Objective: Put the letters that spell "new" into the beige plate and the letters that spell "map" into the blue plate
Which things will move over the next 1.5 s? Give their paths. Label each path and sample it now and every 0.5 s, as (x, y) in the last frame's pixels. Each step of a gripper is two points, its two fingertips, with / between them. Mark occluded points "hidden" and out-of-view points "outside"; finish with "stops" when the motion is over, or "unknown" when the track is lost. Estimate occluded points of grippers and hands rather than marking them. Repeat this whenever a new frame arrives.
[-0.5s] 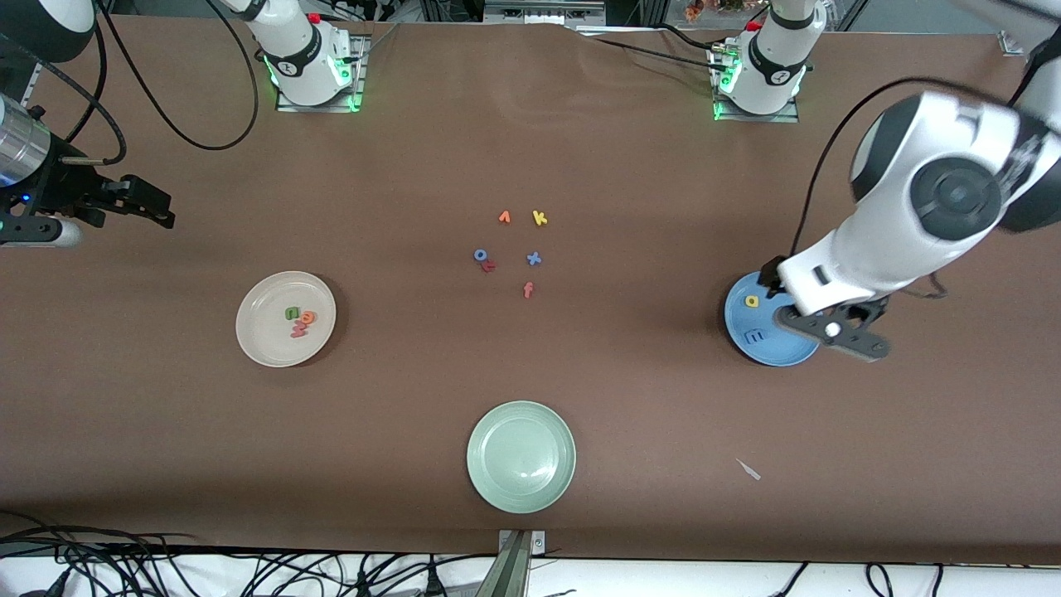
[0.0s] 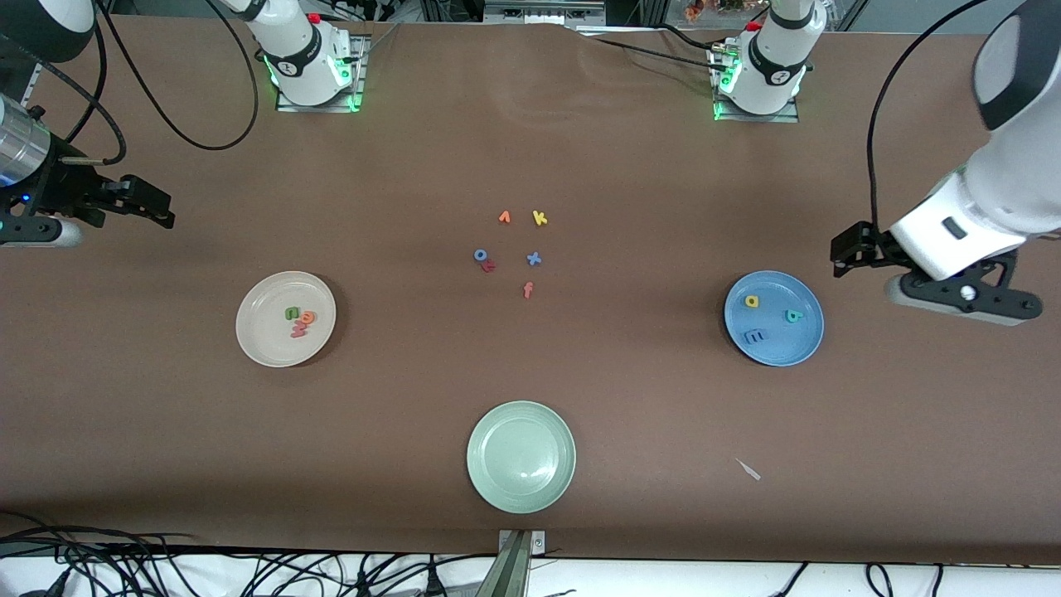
robot's left gripper: (837, 271)/(907, 285) (868, 243)/(937, 248) (857, 215)/(924, 219) (858, 211)/(926, 216)

